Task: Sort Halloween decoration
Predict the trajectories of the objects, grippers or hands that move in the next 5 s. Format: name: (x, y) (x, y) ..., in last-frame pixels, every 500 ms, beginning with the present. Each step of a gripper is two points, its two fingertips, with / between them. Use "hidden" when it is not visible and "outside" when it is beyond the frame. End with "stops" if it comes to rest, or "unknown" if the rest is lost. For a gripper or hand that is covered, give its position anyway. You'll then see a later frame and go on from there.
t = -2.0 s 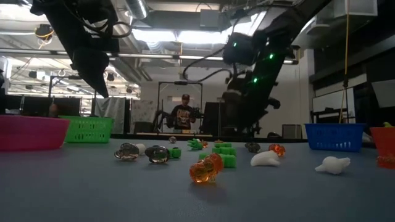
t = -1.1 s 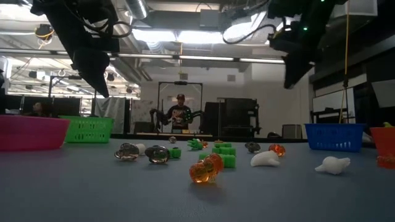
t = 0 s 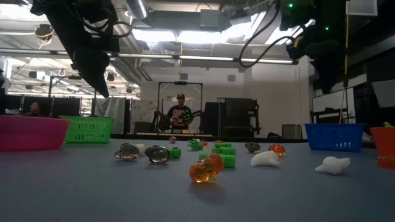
robot's left gripper: (106, 95)/(108, 97) (106, 95)/(108, 97) (106, 95)/(108, 97) (106, 95)/(108, 97) (106, 95)/(108, 97) (115, 92)/(117, 92) (138, 74)/(139, 69) (159, 46)/(158, 37) (186, 70)/(187, 62) (191, 111)/(195, 110) (192, 138)/(196, 139)
robot's right gripper: (330, 91)/(331, 91) (330, 91)/(331, 91) (329, 94)/(330, 94) (329, 106)/(330, 105) (332, 109)/(332, 107) (331, 109)/(332, 107) (331, 109)/(332, 107) (331, 109)/(332, 107) (331, 110)/(332, 107) (330, 110)/(332, 107) (327, 110)/(328, 108)

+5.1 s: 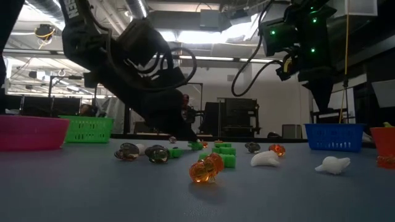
green hand-shaped toy: (195, 145) (192, 145) (188, 146) (189, 146) (189, 146) (189, 145) (189, 119) (152, 79) (44, 100) (27, 108) hidden
robot's left gripper: (192, 139)/(196, 141) (196, 138)/(200, 139) (190, 143)/(194, 145) (187, 146)/(191, 148) (188, 147)/(190, 148) (189, 147)/(190, 148) (194, 121)/(195, 121) (150, 77)/(150, 76) (36, 97)/(33, 95) (25, 102)/(19, 99) (31, 103)/(21, 98)

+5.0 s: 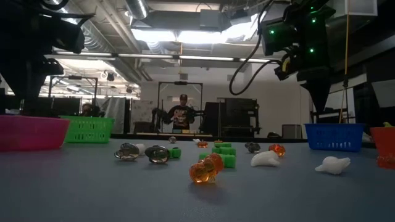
translucent orange pumpkin toy: (218, 142) (218, 142) (218, 142) (218, 142) (218, 142) (218, 142) hidden hidden hidden (265, 97) hidden
robot's left gripper: (31, 103)/(22, 98) (44, 102)/(37, 98) (51, 101)/(44, 96) (53, 100)/(47, 95) (59, 97)/(53, 92) (61, 97)/(56, 92) (62, 97)/(56, 92) (62, 97)/(56, 92) (65, 96)/(59, 91) (89, 87)/(87, 82) (103, 79)/(101, 74)
robot's right gripper: (324, 110)/(325, 108) (262, 79)/(264, 80) (224, 104)/(225, 103) (217, 129)/(218, 126) (216, 131)/(218, 129) (217, 142)/(219, 140) (218, 146)/(219, 143) (219, 146)/(219, 145) (231, 130)/(231, 129) (261, 95)/(261, 100) (341, 82)/(336, 90)

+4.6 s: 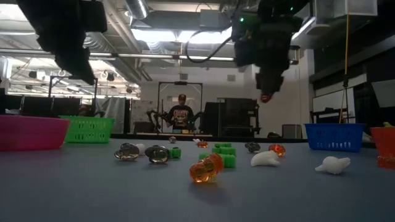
robot's left gripper: (95, 84)/(93, 78) (103, 79)/(101, 74) (103, 79)/(101, 73) (103, 79)/(101, 73) (103, 79)/(101, 73) (109, 73)/(107, 67) (126, 68)/(123, 61) (165, 81)/(162, 74) (175, 126)/(172, 123) (174, 145)/(171, 145) (166, 154)/(163, 155)
robot's right gripper: (270, 90)/(269, 96) (362, 79)/(354, 87) outside/(394, 76) outside outside outside outside/(389, 118) outside/(388, 118) outside/(385, 122) outside/(382, 123) outside/(382, 123)

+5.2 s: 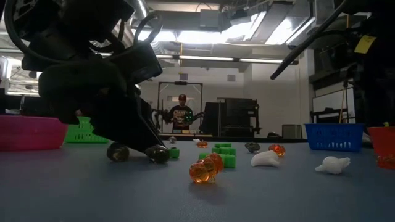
green plastic toy: (172, 152) (173, 152) (175, 146) (156, 124) (123, 94) (90, 65) (60, 82) (36, 95) hidden hidden hidden
robot's left gripper: (166, 154)/(163, 156) (165, 154)/(164, 155) (165, 153)/(164, 153) (168, 113)/(167, 112) (142, 63)/(141, 60) (82, 68)/(81, 65) (28, 93)/(26, 91) (28, 94)/(26, 91) (33, 95)/(30, 90) (53, 88)/(52, 79) (103, 68)/(99, 56)
robot's right gripper: outside/(382, 123) outside/(389, 124) outside (368, 90)/(354, 87) (347, 87)/(336, 84) (331, 81)/(317, 80) (321, 76)/(307, 76) stops

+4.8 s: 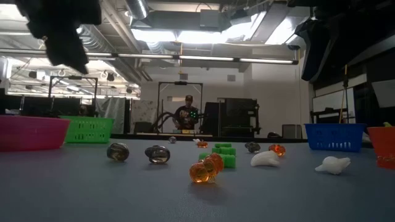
smoky translucent skull toy: (118, 152) (118, 152) (118, 152) (118, 152) (118, 152) (118, 152) (120, 152) (122, 152) (121, 152) (122, 142) (127, 92)
robot's left gripper: (89, 73)/(87, 61) (122, 69)/(116, 57) (123, 85)/(108, 76) (121, 130)/(101, 128) (126, 147)/(109, 150) (130, 145)/(114, 148) (133, 145)/(118, 148) (133, 161)/(117, 166) (128, 163)/(118, 166) (127, 158)/(120, 160) (142, 95)/(138, 93)

